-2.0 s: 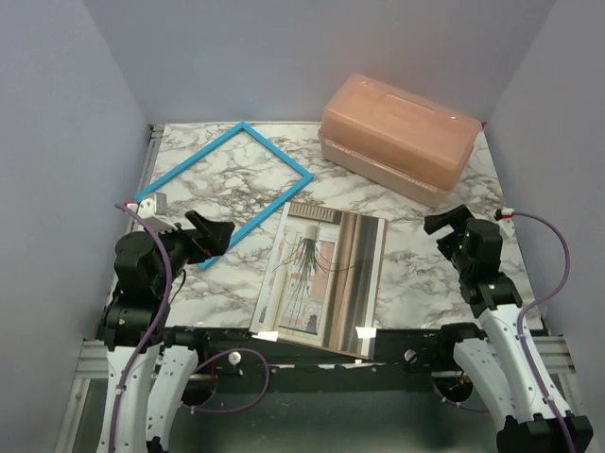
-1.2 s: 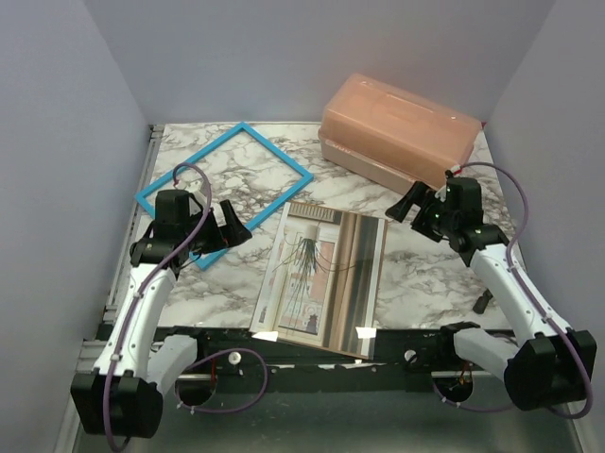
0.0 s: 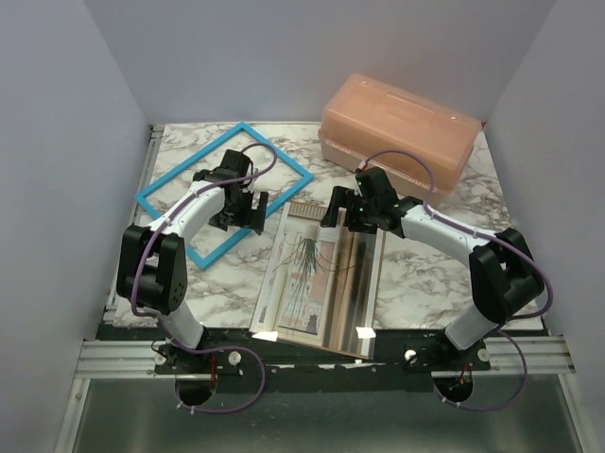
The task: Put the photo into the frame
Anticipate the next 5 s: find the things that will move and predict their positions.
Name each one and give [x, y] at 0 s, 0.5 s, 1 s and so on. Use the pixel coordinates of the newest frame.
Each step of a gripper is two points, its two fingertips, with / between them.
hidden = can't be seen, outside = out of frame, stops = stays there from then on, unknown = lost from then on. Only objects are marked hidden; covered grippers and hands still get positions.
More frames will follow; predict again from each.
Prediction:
blue and wood picture frame: [224, 190] [224, 190] [224, 190] [224, 190] [224, 190] [224, 190] [224, 190] [224, 191] [209, 201] [218, 197] [252, 218]
pink plastic box: [398, 139] [398, 139] [398, 139] [403, 135] [414, 126] [419, 122] stops
robot's left gripper: [227, 228]/[259, 232] [221, 229]/[253, 234] [218, 230]/[250, 235] [217, 231]/[249, 236] [216, 231]/[247, 237] [207, 231]/[239, 235] [214, 237]/[242, 240] [226, 245]/[245, 248] [243, 247]/[244, 247] [252, 235]/[254, 235] [282, 266]/[284, 266]
robot's right gripper: [322, 224]/[349, 228] [303, 190]/[331, 190] [321, 203]/[350, 201] [342, 194]/[371, 195] [357, 179]/[386, 182] [358, 193]/[387, 198] [357, 211]/[385, 218] [357, 210]/[385, 217] [359, 209]/[387, 216] [356, 217]/[382, 225] [349, 236]/[372, 249]

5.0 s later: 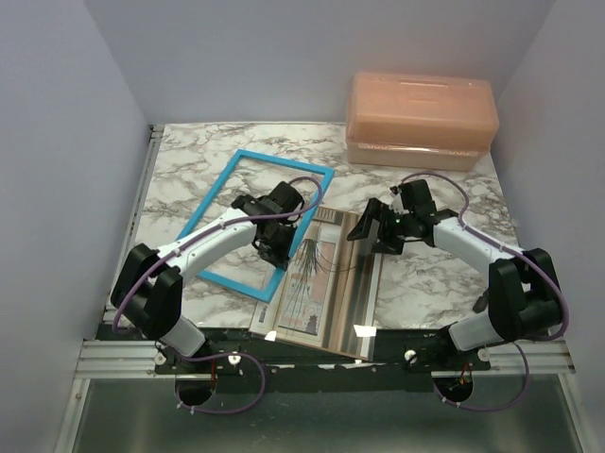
blue and wood picture frame: [252, 218] [257, 227] [257, 228] [264, 232] [269, 239] [269, 240] [268, 238] [272, 232] [274, 223] [272, 222] [269, 221]
robot's left gripper: [282, 266]/[285, 267] [286, 275]/[310, 282] [291, 285]/[295, 287] [295, 286]/[300, 288] [298, 294]/[303, 296] [291, 298]/[297, 300] [276, 272]/[309, 285] [280, 263]/[307, 280] [277, 265]/[292, 274] [280, 267]/[286, 271] [273, 257]/[279, 261]
robot's right gripper: [349, 237]/[372, 249] [348, 242]/[369, 255] [347, 243]/[366, 257] [337, 237]/[352, 252] [318, 241]/[329, 256] [316, 240]/[319, 245] [317, 232]/[320, 236] [319, 224]/[322, 228] [321, 222]/[324, 226] [319, 217]/[322, 222] [316, 207]/[325, 223]

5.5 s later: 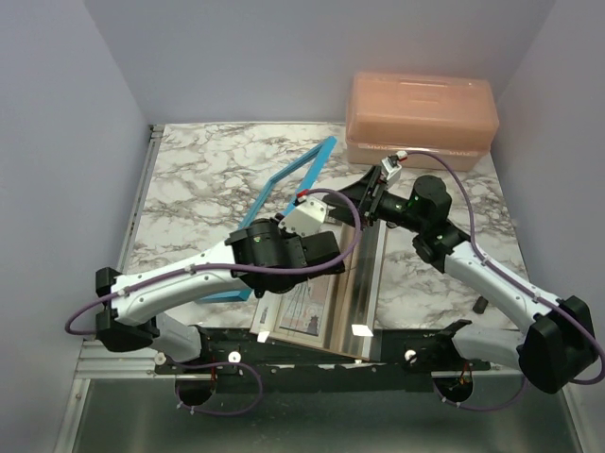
blue and wood picture frame: [267, 221] [251, 212] [245, 208] [245, 205] [247, 202] [244, 199] [248, 199] [250, 199] [250, 194] stops
plant photo on backing board: [321, 277] [321, 277] [321, 277] [321, 277] [323, 278] [327, 278] [342, 279] [350, 279] [354, 277] stops
clear glazing sheet: [327, 279] [327, 279] [327, 279] [327, 279] [329, 279] [333, 279] [346, 279] [352, 279] stops
robot's left gripper: [266, 245]/[273, 249] [252, 226]/[260, 229] [242, 216]/[250, 217] [233, 206]/[241, 206] [226, 202]/[232, 200] [211, 195]/[217, 193] [206, 197]/[212, 195] [207, 201]/[213, 199] [197, 198]/[202, 196] [192, 212]/[197, 209] [191, 214]/[196, 211]
robot's right gripper: [324, 198]/[329, 212] [325, 207]/[338, 218] [329, 220]/[349, 231] [339, 230]/[364, 241] [349, 242]/[376, 252] [364, 254]/[389, 269] [368, 249]/[394, 264] [371, 238]/[398, 252] [364, 242]/[390, 254] [357, 247]/[382, 258] [332, 243]/[350, 252]

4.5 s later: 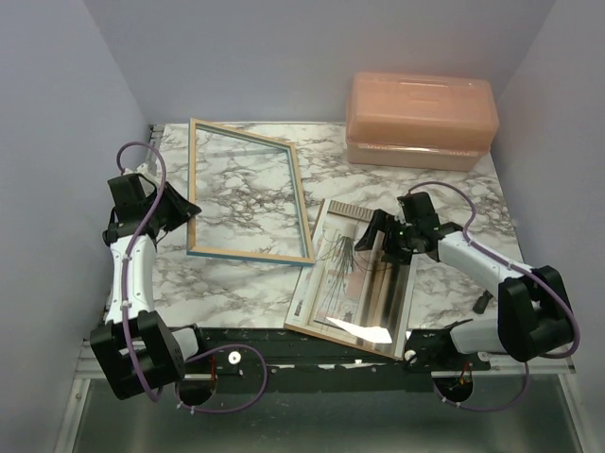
blue and wood picture frame: [246, 193] [245, 194] [245, 194] [239, 195] [233, 196] [231, 197] [230, 200] stops
plant photo on backing board: [354, 277] [354, 277] [354, 277] [349, 276] [343, 276] [337, 275] stops
clear glazing sheet: [355, 277] [355, 277] [355, 277] [349, 276] [343, 276] [337, 275] stops
robot's left gripper: [192, 212]/[197, 209] [191, 214]/[196, 211] [190, 216]/[195, 213] [183, 214]/[191, 210] [165, 224]/[194, 209] [166, 225]/[195, 210] [174, 225]/[202, 210] [176, 225]/[204, 211] [183, 225]/[210, 211] [235, 241]/[262, 236] [256, 288]/[283, 283]
robot's right gripper: [357, 247]/[382, 258] [331, 243]/[349, 252] [304, 244]/[312, 248] [298, 245]/[302, 247] [292, 245]/[296, 247] [286, 244]/[290, 246] [285, 243]/[289, 245] [285, 243]/[289, 245] [279, 237]/[291, 243] [289, 232]/[309, 240] [341, 256]/[361, 269]

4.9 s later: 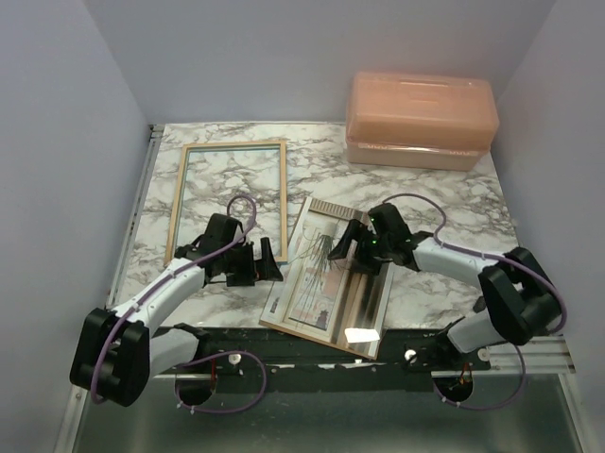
plant photo on backing board: [334, 275] [334, 275] [345, 273] [358, 272] stops
clear glazing sheet: [334, 275] [334, 275] [345, 273] [358, 272] stops
robot's left gripper: [256, 282]/[282, 277] [265, 287]/[291, 282] [284, 280]/[309, 276] [301, 278]/[326, 276] [287, 273]/[315, 272] [283, 261]/[312, 261] [309, 246]/[337, 247] [320, 246]/[348, 249] [326, 253]/[351, 257] [327, 257]/[350, 263] [327, 282]/[347, 287]
robot's right gripper: [330, 255]/[351, 268] [377, 250]/[400, 269] [398, 263]/[419, 286] [403, 261]/[424, 286] [390, 243]/[413, 262] [354, 228]/[379, 239] [380, 243]/[404, 260] [389, 250]/[414, 270] [388, 256]/[412, 276] [384, 257]/[408, 276] [378, 256]/[401, 273]

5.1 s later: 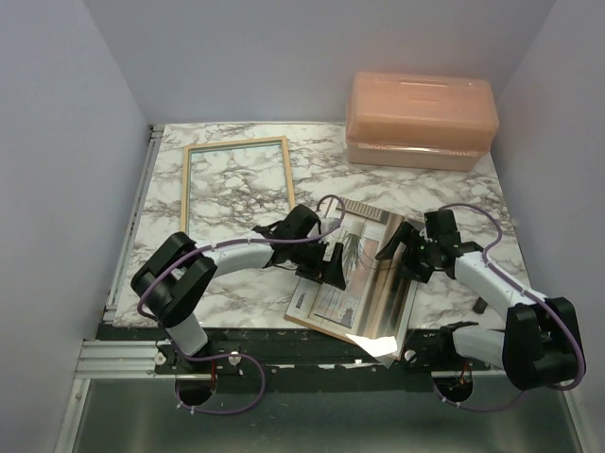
clear glazing sheet: [358, 277] [358, 277] [358, 277] [358, 277] [358, 276] [358, 276] [358, 276] [357, 274] [315, 254] [288, 239] [281, 233]
robot's left gripper: [324, 281]/[345, 286] [293, 274]/[314, 275] [291, 288]/[307, 288] [289, 289]/[306, 289] [296, 291]/[314, 292] [298, 285]/[316, 286] [304, 286]/[318, 285] [315, 284]/[315, 284] [289, 267]/[290, 267] [252, 269]/[266, 263] [234, 265]/[253, 258]
robot's right gripper: [378, 256]/[401, 273] [372, 256]/[394, 272] [370, 255]/[392, 271] [370, 255]/[391, 271] [370, 255]/[392, 270] [370, 255]/[391, 270] [370, 257]/[391, 272] [370, 257]/[391, 273] [370, 248]/[392, 263] [365, 250]/[384, 266] [357, 248]/[371, 263]

